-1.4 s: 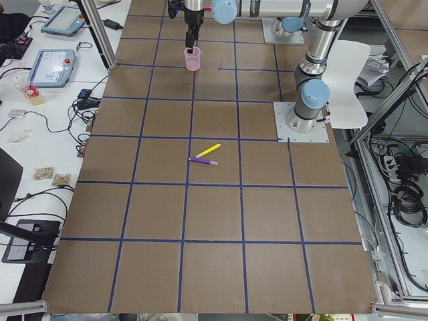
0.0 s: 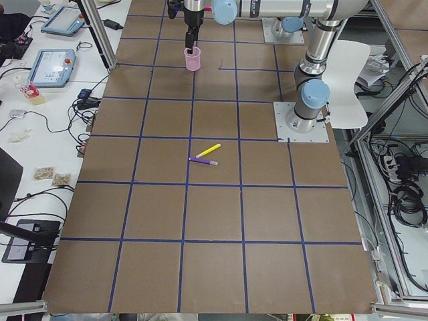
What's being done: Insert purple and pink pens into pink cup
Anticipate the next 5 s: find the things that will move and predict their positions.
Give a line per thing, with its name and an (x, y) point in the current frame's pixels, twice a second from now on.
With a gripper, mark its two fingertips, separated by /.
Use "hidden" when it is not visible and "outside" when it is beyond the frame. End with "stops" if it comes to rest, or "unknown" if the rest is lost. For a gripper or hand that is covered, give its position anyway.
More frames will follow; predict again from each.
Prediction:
robot's left gripper: (190, 54)/(195, 42) (190, 54)/(195, 42) (190, 54)/(195, 42) (190, 54)/(195, 42) (190, 54)/(195, 42) (190, 54)/(195, 42) (190, 55)/(195, 42) (190, 61)/(195, 48) (183, 93)/(191, 80) (179, 123)/(190, 110) (183, 144)/(194, 130)
robot's right gripper: outside outside outside outside outside outside outside outside outside (190, 1)/outside (191, 8)/(192, 1)

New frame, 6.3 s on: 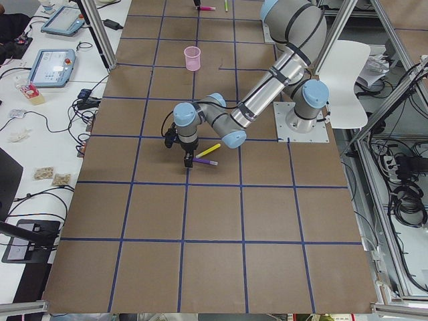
purple pen: (203, 161) (203, 161) (203, 161) (202, 161) (198, 151) (189, 124) (180, 97) (178, 82) (180, 72) (183, 52) (186, 46)
pink pen: (206, 9) (207, 6) (198, 8) (189, 11) (183, 12) hidden hidden hidden (192, 54) stops
robot's left gripper: (191, 167)/(194, 150) (192, 168)/(195, 153) (193, 165)/(194, 158) (193, 163)/(193, 160) (186, 159)/(186, 157) (173, 136)/(174, 134) (167, 97)/(167, 96) (169, 72)/(170, 70) (171, 69)/(172, 68) (175, 51)/(176, 49) (183, 28)/(184, 27)
robot's right gripper: (200, 10)/(200, 5) (200, 8)/(200, 7) (192, 1)/outside (179, 2)/(179, 0) (175, 19)/(174, 17) (180, 34)/(180, 32) (181, 37)/(181, 35) (181, 42)/(181, 39) (177, 40)/(177, 32) (170, 21)/(171, 11) (175, 7)/outside

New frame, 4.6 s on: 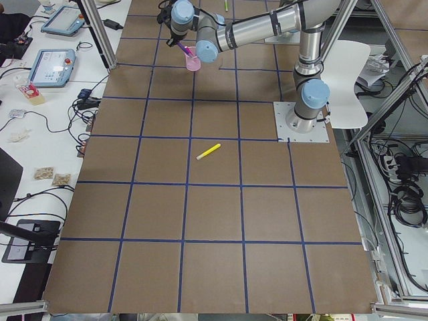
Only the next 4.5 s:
purple pen: (184, 49) (186, 45) (188, 42) (187, 44) (185, 48) (192, 55) stops
robot's left gripper: (176, 44)/(177, 43) (184, 28)/(185, 27) (182, 28)/(183, 27) (180, 32)/(182, 32) (176, 35)/(186, 28) (177, 35)/(189, 24) (177, 34)/(186, 21) (189, 46)/(194, 33) (199, 52)/(202, 40) (200, 53)/(202, 41)
robot's right gripper: (170, 17)/(171, 7) (176, 5)/outside (185, 1)/outside (190, 0)/outside (190, 1)/outside (190, 2)/outside (190, 2)/outside (191, 0)/outside outside (195, 2)/outside

